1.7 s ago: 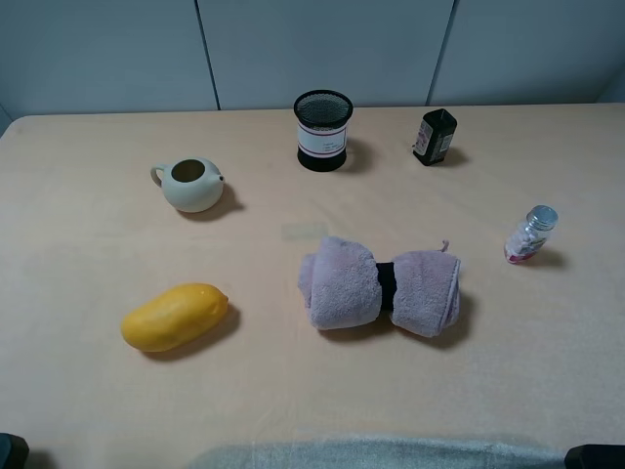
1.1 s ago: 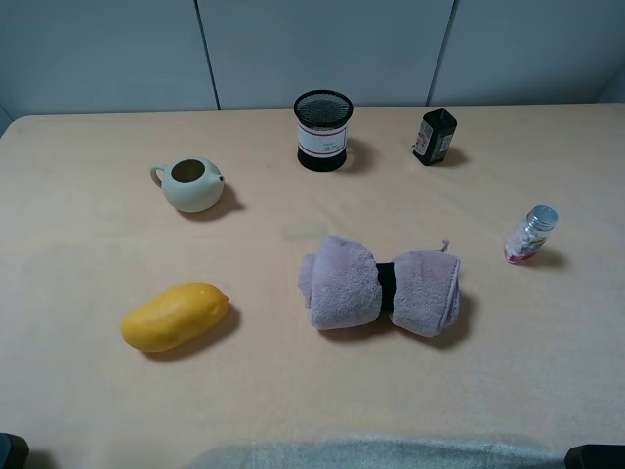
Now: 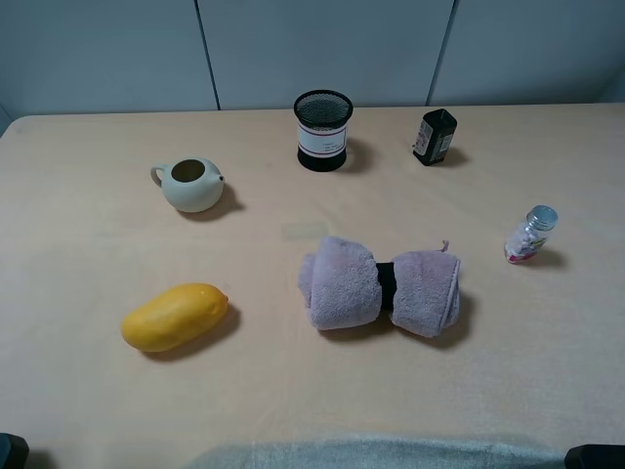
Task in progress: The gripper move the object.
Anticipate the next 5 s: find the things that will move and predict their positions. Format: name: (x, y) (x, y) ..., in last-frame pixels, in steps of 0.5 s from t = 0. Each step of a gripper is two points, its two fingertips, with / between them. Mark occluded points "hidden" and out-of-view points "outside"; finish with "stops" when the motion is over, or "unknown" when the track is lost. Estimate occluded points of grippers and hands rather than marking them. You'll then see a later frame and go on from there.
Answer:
black robot gripper: outside outside (571, 191)/(623, 103) (525, 214)/(569, 124) (455, 257)/(482, 169) (408, 291)/(425, 211) (386, 305)/(401, 234) (373, 319)/(386, 253) (375, 326)/(384, 265) (380, 329)/(386, 274) (380, 329)/(386, 275)

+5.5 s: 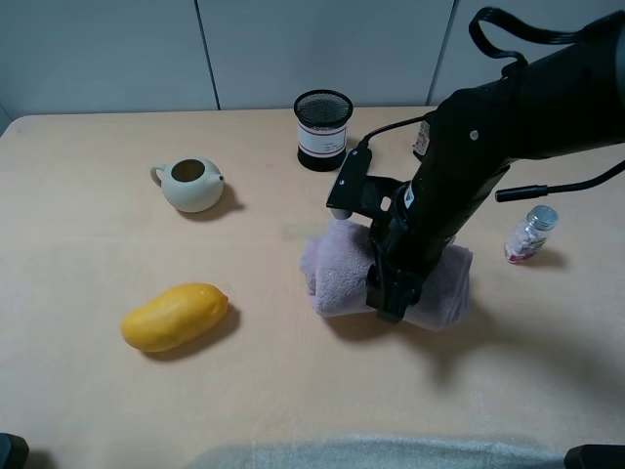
rolled purple towel with black band: (387, 275) (389, 243) (406, 207) (433, 165) (460, 124) (504, 101) (547, 86) (562, 79) (541, 85) (526, 102) (513, 120)
black robot gripper: (387, 320)/(394, 266) (377, 282)/(396, 236) (384, 241)/(411, 202) (403, 197)/(436, 165) (422, 154)/(462, 127) (464, 122)/(506, 101) (508, 99)/(551, 83) (526, 91)/(567, 79) (508, 97)/(546, 87) (495, 113)/(531, 103) (485, 129)/(520, 119)

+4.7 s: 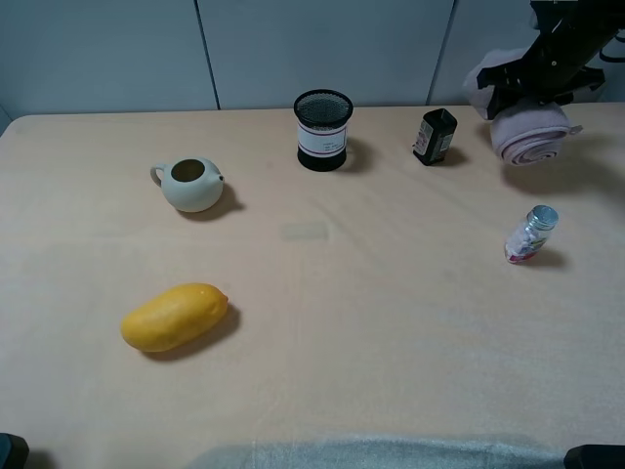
rolled purple towel with black band: (520, 107) (509, 126) (505, 126) (499, 135) stops
black robot gripper: (490, 118)/(526, 108) (482, 135)/(517, 124) (479, 134)/(515, 124) (471, 133)/(524, 130) (469, 131)/(527, 129) (488, 109)/(553, 109) (513, 83)/(584, 87) (564, 67)/(608, 71) (599, 56)/(623, 61) outside outside

